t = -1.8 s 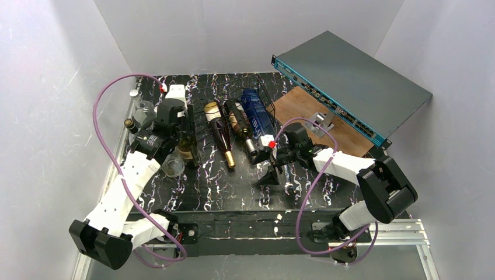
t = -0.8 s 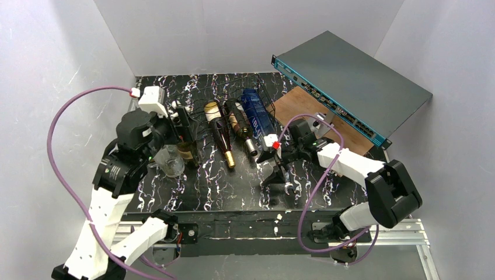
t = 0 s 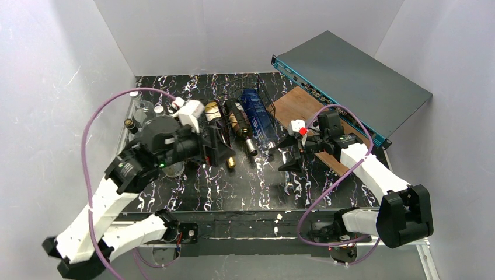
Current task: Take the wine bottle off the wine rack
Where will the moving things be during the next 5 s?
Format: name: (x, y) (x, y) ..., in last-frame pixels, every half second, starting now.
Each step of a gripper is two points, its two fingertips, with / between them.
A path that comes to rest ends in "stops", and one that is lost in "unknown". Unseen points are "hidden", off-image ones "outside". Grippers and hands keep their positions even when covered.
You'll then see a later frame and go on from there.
left gripper: (234, 153)/(215, 166) (254, 162)/(244, 180) (253, 164)/(239, 175) (251, 164)/(233, 170) (248, 161)/(230, 166) (242, 160)/(227, 164) (237, 158)/(225, 162) (234, 158)/(226, 161) (234, 158)/(226, 161) (234, 162)/(226, 164) (235, 165)/(227, 167)

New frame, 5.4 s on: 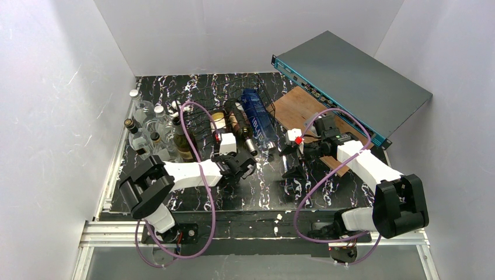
brown wine bottle with gold cap: (223, 138) (221, 149) (218, 160) (217, 168) (217, 173) (221, 176) (233, 172) (236, 171) stops
left gripper: (235, 167)/(227, 169) (229, 180)/(221, 181) (222, 192)/(214, 193) (217, 200)/(208, 199) (213, 204)/(205, 202) (216, 203)/(207, 200) (228, 195)/(220, 192) (232, 191)/(223, 188) (234, 188)/(225, 185) (234, 187)/(225, 184) (241, 177)/(231, 184)
right gripper: (279, 153)/(282, 176) (279, 153)/(282, 177) (279, 153)/(282, 177) (277, 155)/(281, 179) (273, 158)/(279, 182) (262, 161)/(270, 184) (250, 156)/(258, 179) (243, 159)/(252, 180) (236, 164)/(247, 183) stops

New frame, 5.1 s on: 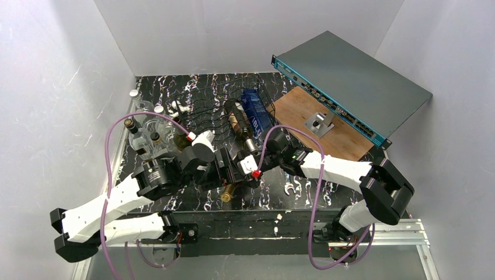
brown wine bottle with gold cap: (239, 172) (240, 172) (242, 167) (245, 162) (245, 161) (245, 161) (246, 160) (246, 160) (244, 160) (231, 155) (219, 151)
left gripper: (242, 176)/(231, 184) (242, 172)/(224, 185) (234, 164)/(224, 185) (228, 156)/(237, 183) (233, 153)/(241, 178) (236, 156)/(240, 169) (235, 157)/(239, 167) (234, 156)/(237, 165) (232, 155)/(235, 164) (223, 147)/(228, 154) (213, 138)/(221, 144)
right gripper: (235, 165)/(247, 183) (235, 163)/(248, 182) (236, 157)/(248, 177) (239, 152)/(248, 173) (239, 151)/(247, 172) (239, 151)/(248, 172) (239, 150)/(248, 171) (239, 149)/(248, 170) (239, 148)/(249, 172) (243, 149)/(249, 172) (247, 150)/(250, 172)

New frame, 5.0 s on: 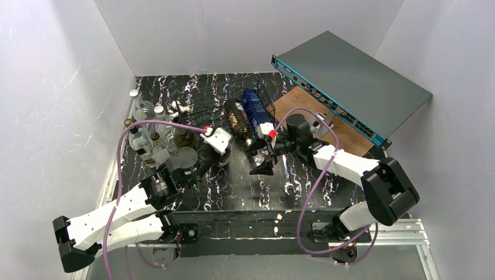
brown wine bottle with gold cap: (220, 151) (212, 148) (209, 147) stops
left gripper: (214, 138)/(221, 145) (205, 132)/(214, 135) (200, 127)/(210, 129) (198, 126)/(209, 127) (200, 122)/(202, 133) (200, 123)/(196, 148) (194, 141)/(190, 167) (194, 158)/(181, 183) (197, 167)/(184, 191) stops
right gripper: (247, 150)/(250, 172) (247, 149)/(250, 172) (247, 149)/(251, 172) (248, 149)/(251, 172) (248, 149)/(251, 172) (248, 148)/(252, 170) (250, 143)/(252, 162) (246, 139)/(253, 158) (236, 140)/(254, 164) (230, 131)/(250, 151) (230, 129)/(249, 141)

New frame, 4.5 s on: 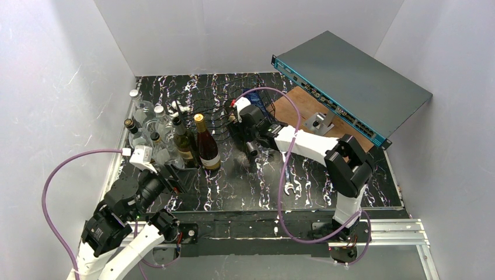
dark green wine bottle with silver cap: (241, 125) (241, 125) (241, 125) (241, 125) (241, 126) (245, 132) (248, 143) (249, 153) (251, 164) (252, 169) (252, 170)
left gripper: (197, 169)/(184, 193) (197, 170)/(184, 193) (197, 170)/(184, 193) (197, 170)/(184, 194) (197, 171)/(184, 195) (198, 173)/(186, 197) (201, 177)/(189, 202) (209, 184)/(192, 207) (215, 189)/(194, 210) (219, 195)/(196, 213) (221, 197)/(198, 213)
right gripper: (230, 130)/(249, 149) (230, 129)/(248, 140) (230, 129)/(248, 130) (230, 129)/(248, 124) (232, 131)/(249, 125) (237, 141)/(254, 133) (245, 155)/(260, 145) (253, 166)/(264, 153) (259, 177)/(267, 162) (262, 182)/(269, 165) (268, 181)/(274, 166)

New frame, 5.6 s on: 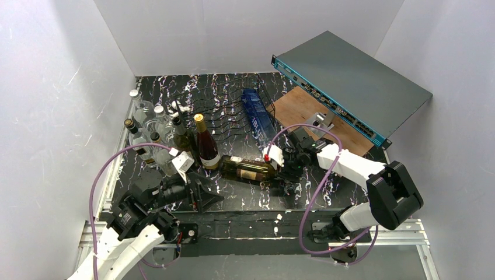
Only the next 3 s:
dark green wine bottle with silver cap: (254, 170) (256, 171) (260, 164) stops
left gripper: (224, 198)/(200, 212) (226, 198)/(202, 212) (232, 198)/(208, 210) (238, 183)/(228, 202) (245, 166)/(249, 193) (250, 156)/(261, 187) (251, 153)/(261, 183)
right gripper: (283, 180)/(285, 169) (287, 177)/(287, 168) (293, 167)/(292, 158) stops

